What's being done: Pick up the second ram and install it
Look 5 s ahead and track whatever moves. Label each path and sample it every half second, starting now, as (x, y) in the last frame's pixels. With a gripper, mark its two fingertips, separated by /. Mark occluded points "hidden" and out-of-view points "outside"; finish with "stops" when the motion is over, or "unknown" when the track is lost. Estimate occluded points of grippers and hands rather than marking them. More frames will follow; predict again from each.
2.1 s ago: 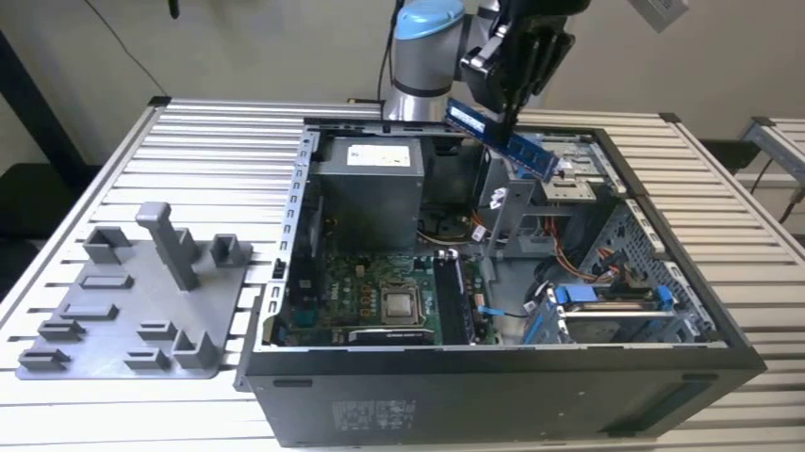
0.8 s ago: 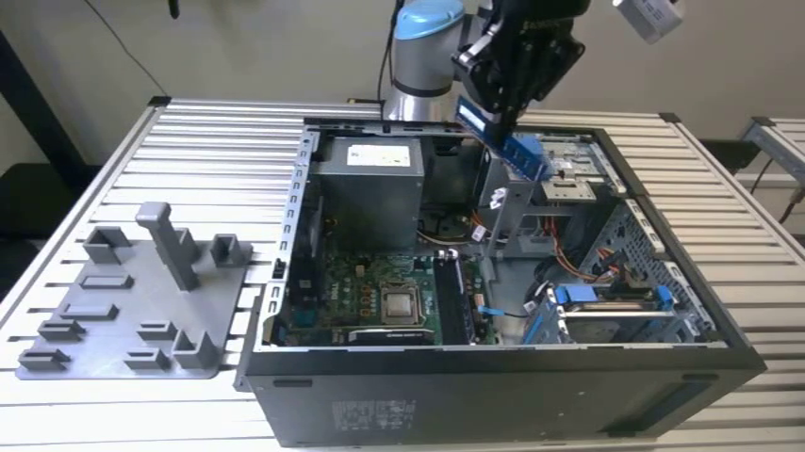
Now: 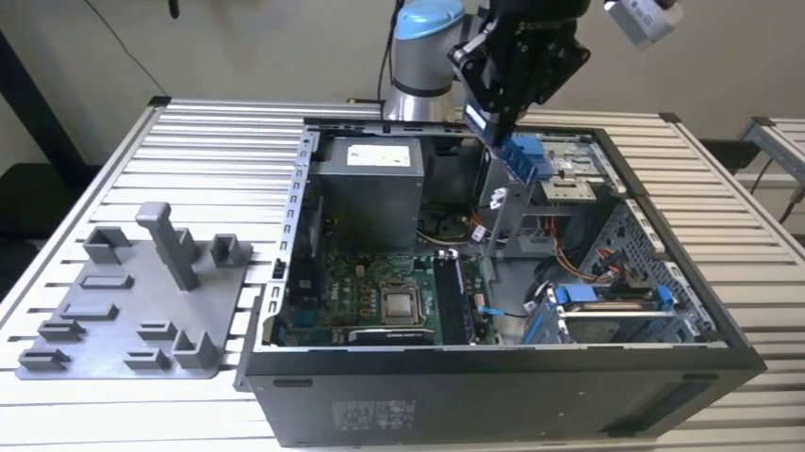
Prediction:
blue RAM stick: (498, 143) (497, 145) (497, 146) (497, 148) (497, 150) (497, 152) (497, 153) (496, 155) (496, 158) (496, 161) (496, 164)
gripper: (497, 140)/(493, 141) (497, 140)/(493, 141) (497, 141)/(493, 141) (497, 142)/(493, 142) (497, 142)/(493, 142) (497, 143)/(493, 143) (497, 144)/(493, 143) (497, 145)/(493, 145) (496, 149)/(492, 148) (494, 155)/(490, 155) (493, 157)/(490, 157)

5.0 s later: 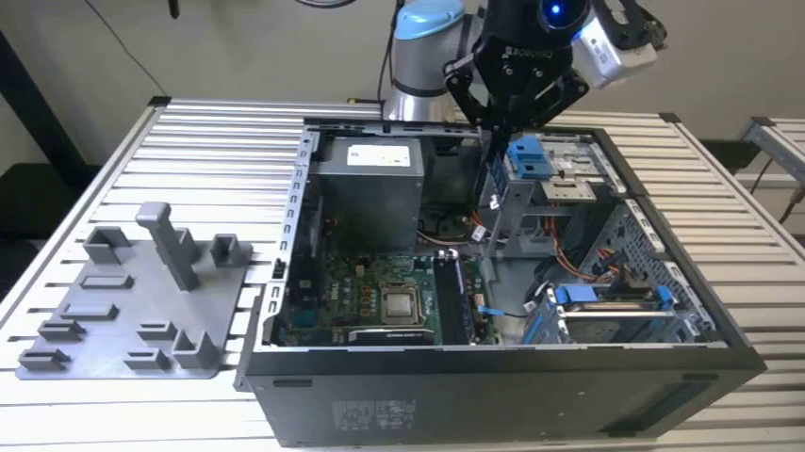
blue RAM stick: (496, 164) (494, 171) (492, 177) (492, 180) (491, 181) (491, 183) (491, 184) (490, 186) (489, 188) stops
gripper: (493, 157)/(490, 157) (492, 160)/(489, 160) (491, 169)/(488, 168) (490, 174)/(487, 174) (490, 174)/(487, 174) (490, 175)/(486, 175) (489, 177)/(486, 176) (488, 182)/(485, 182) stops

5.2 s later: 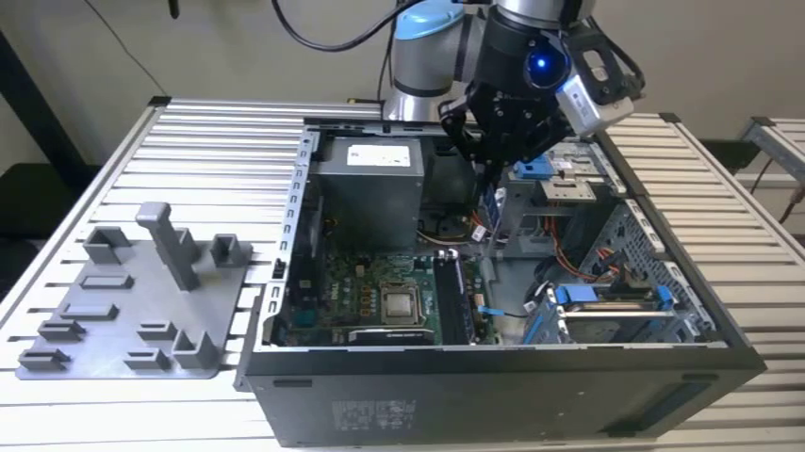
blue RAM stick: (488, 193) (488, 199) (489, 208) (488, 214) (487, 219) (485, 223) (483, 227) (481, 231) (477, 236) (472, 243) (467, 250)
gripper: (487, 186)/(484, 186) (487, 189)/(484, 189) (488, 200)/(485, 200) (489, 207)/(485, 207) (487, 212)/(483, 212) (483, 218)/(480, 218) (483, 219)/(480, 219) (481, 221)/(478, 221) (477, 226)/(474, 226) (472, 231)/(469, 231) (468, 236)/(465, 236)

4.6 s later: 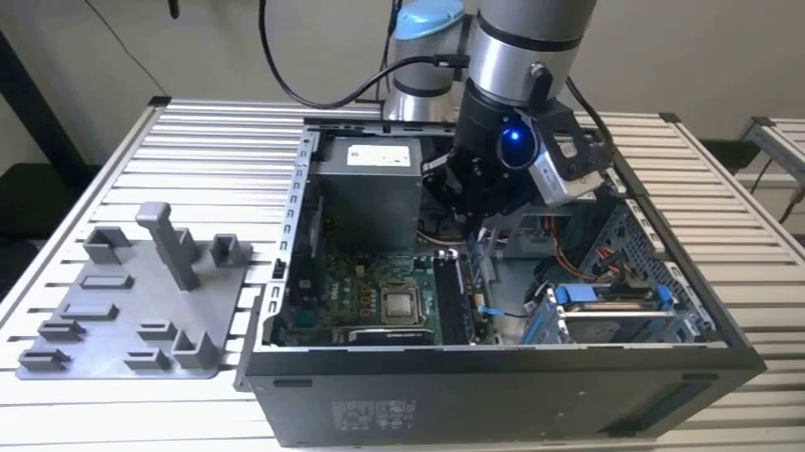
blue RAM stick: (470, 245) (467, 251) (464, 257) (462, 261) (461, 264) (460, 266) (460, 266) (459, 268) (456, 273) (454, 277) (451, 282)
gripper: (471, 232)/(468, 232) (467, 237)/(464, 237) (465, 241)/(462, 241) (463, 244)/(460, 244) (461, 247)/(458, 247) (461, 248)/(457, 248) (461, 248)/(457, 248) (460, 248)/(457, 248) (457, 253)/(454, 253) (456, 258)/(452, 258) (454, 263)/(451, 263)

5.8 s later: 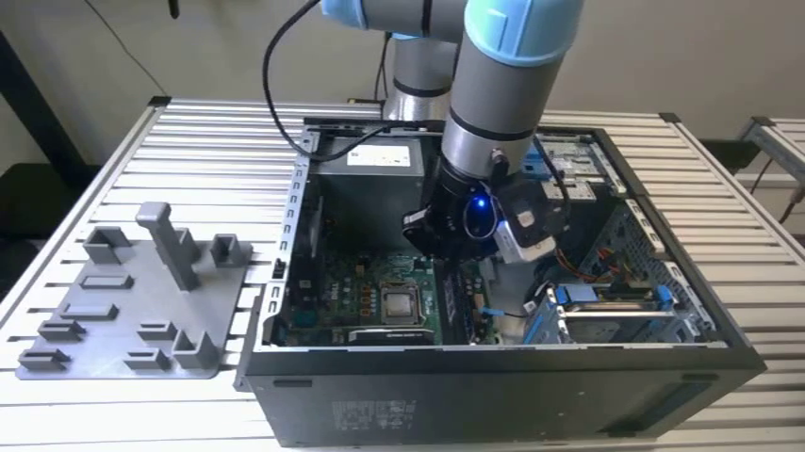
gripper: (450, 272)/(447, 272) (448, 278)/(445, 278) (447, 282)/(444, 282) (447, 285)/(444, 285) (448, 286)/(445, 286) stops

